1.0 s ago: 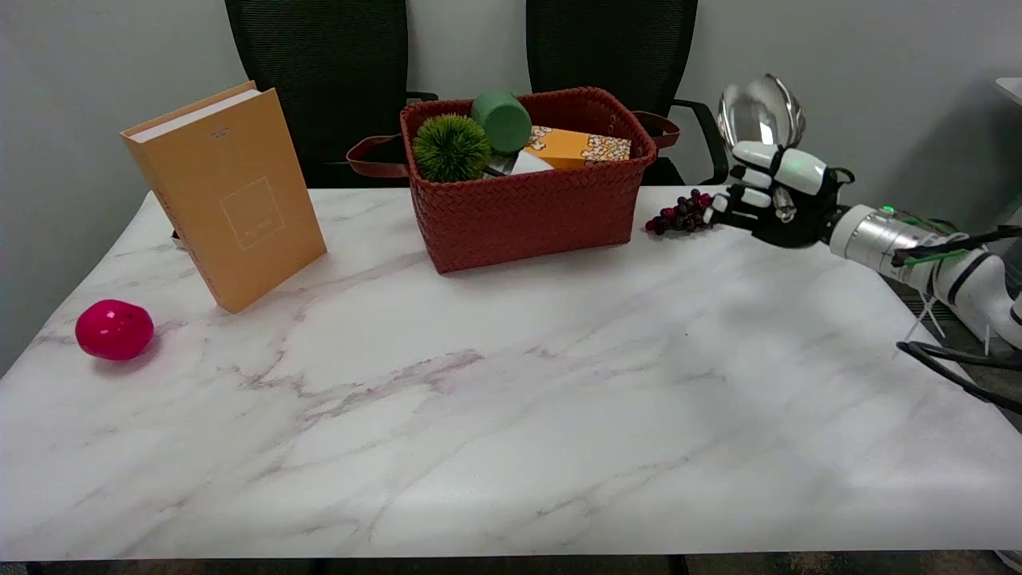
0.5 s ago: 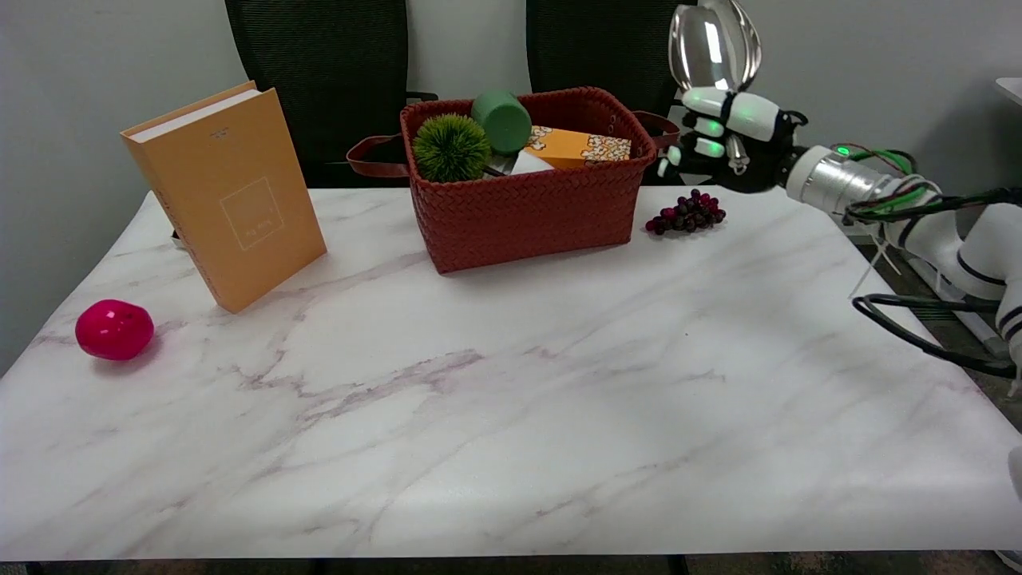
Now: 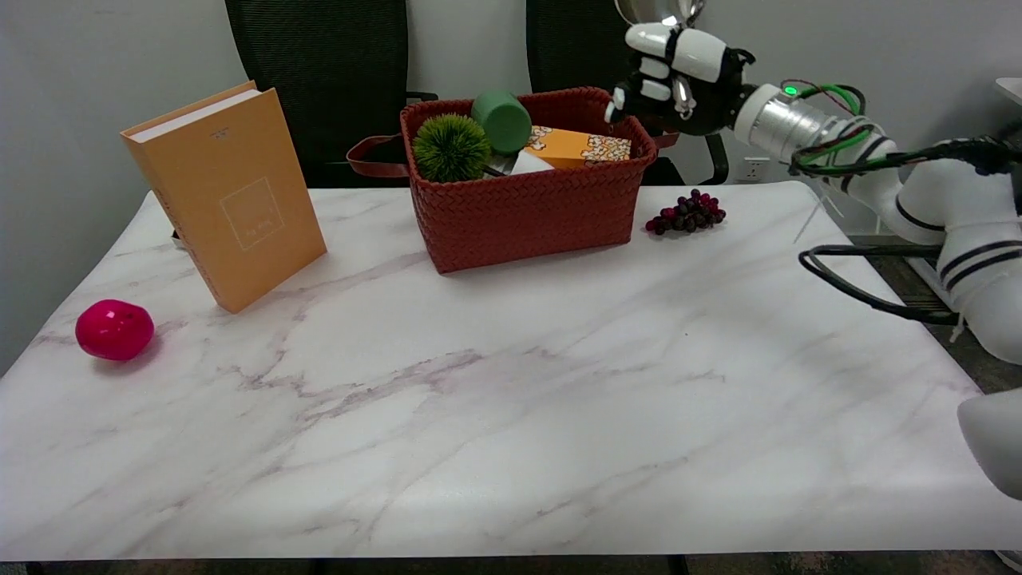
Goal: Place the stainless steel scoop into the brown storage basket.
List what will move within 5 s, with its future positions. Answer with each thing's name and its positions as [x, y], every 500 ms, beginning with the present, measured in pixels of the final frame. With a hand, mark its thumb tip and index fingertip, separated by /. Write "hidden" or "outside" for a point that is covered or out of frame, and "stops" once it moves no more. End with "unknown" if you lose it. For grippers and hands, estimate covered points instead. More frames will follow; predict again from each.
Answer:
stainless steel scoop: [666, 16] [612, 6] [569, 6] [543, 8] [544, 17] [556, 36] [559, 41] [560, 42] [560, 45] [560, 51] [560, 56]
five-fingered robot hand: [626, 35]/[632, 61] [565, 5]/[580, 32] [529, 3]/[543, 29] [497, 22]/[509, 46] [495, 37]/[508, 58] [509, 53]/[519, 73] [513, 58]/[522, 78] [514, 61]/[521, 80] [520, 54]/[526, 83] [534, 32]/[540, 86] [552, 18]/[548, 89]

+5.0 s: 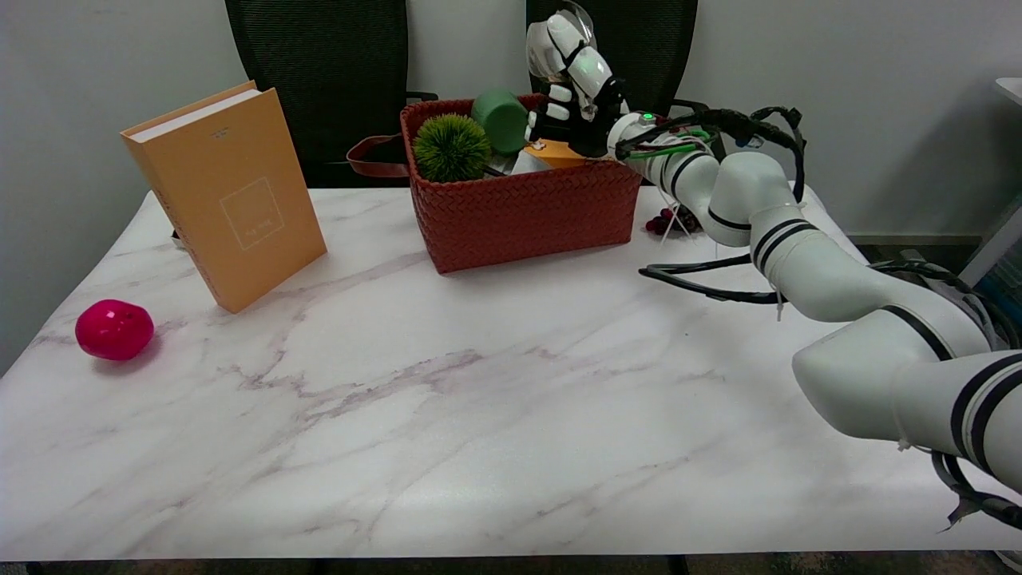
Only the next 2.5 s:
stainless steel scoop: [560, 56] [567, 59] [578, 69] [596, 87] [605, 112] [600, 121]
five-fingered robot hand: [552, 18]/[548, 89] [567, 27]/[556, 91] [588, 30]/[565, 89] [583, 37]/[560, 93] [531, 58]/[517, 109] [479, 72]/[470, 126]

